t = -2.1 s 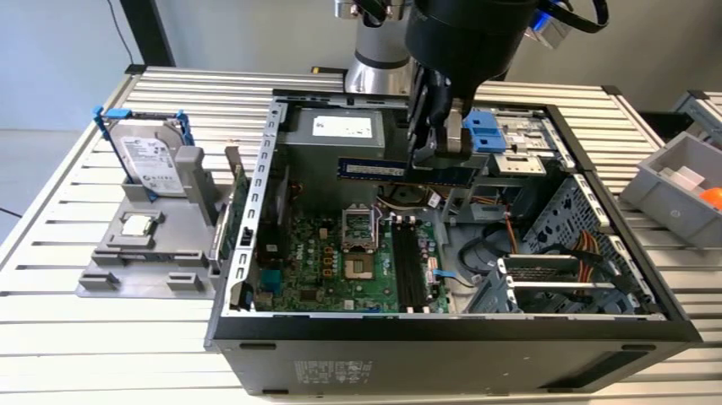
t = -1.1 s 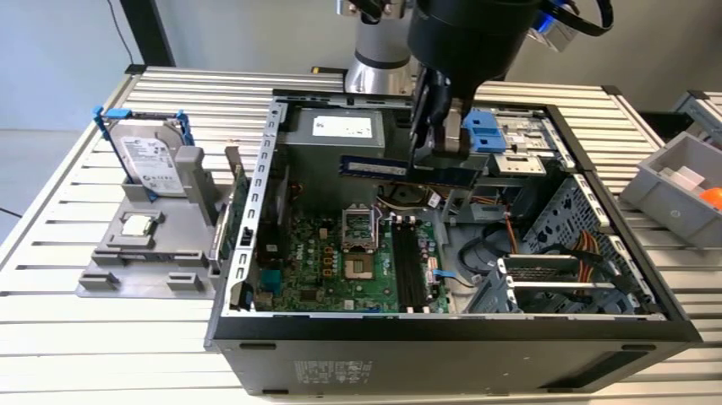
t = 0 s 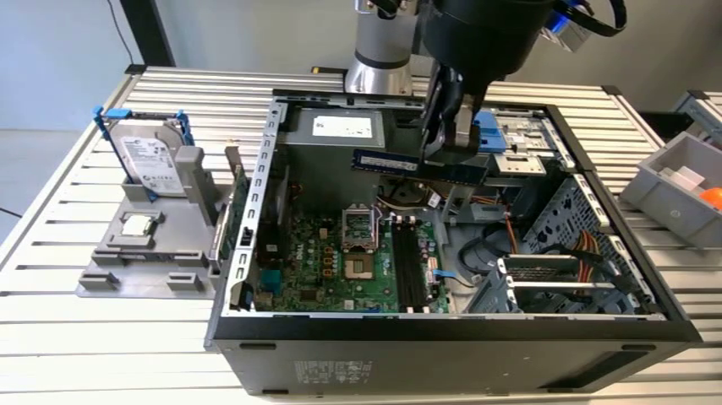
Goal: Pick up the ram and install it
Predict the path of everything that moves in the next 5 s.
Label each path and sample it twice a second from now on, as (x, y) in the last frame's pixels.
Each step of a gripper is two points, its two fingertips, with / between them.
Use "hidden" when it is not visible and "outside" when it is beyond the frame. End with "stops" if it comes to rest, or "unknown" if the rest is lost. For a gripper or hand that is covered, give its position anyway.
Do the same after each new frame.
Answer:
blue RAM stick: (419, 168) (425, 162) (430, 157) (435, 154) stops
gripper: (425, 172)/(425, 172) (432, 166)/(432, 166) (438, 160)/(438, 160) (440, 159)/(440, 159) stops

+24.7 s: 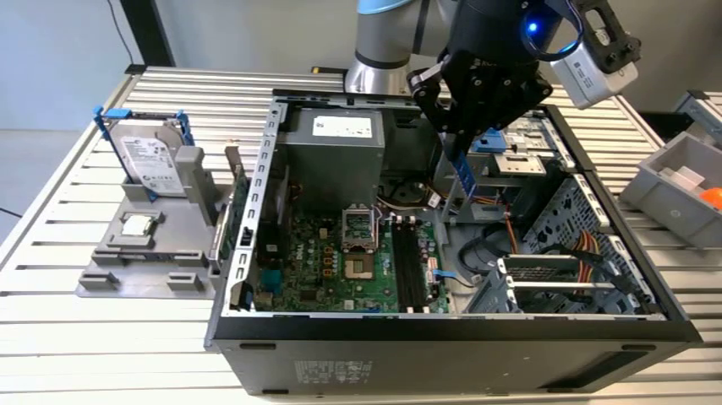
blue RAM stick: (455, 152) (454, 153) (453, 155) (453, 156) (453, 157) (452, 158) (452, 160) (451, 162) (451, 163) (450, 165) (448, 169)
gripper: (453, 155)/(453, 155) (453, 156)/(453, 156) (452, 159)/(452, 159) (452, 161)/(452, 161) (451, 161)/(451, 161) (450, 164)/(450, 164) (450, 165)/(450, 165) (450, 166)/(450, 166) (449, 167)/(449, 167) stops

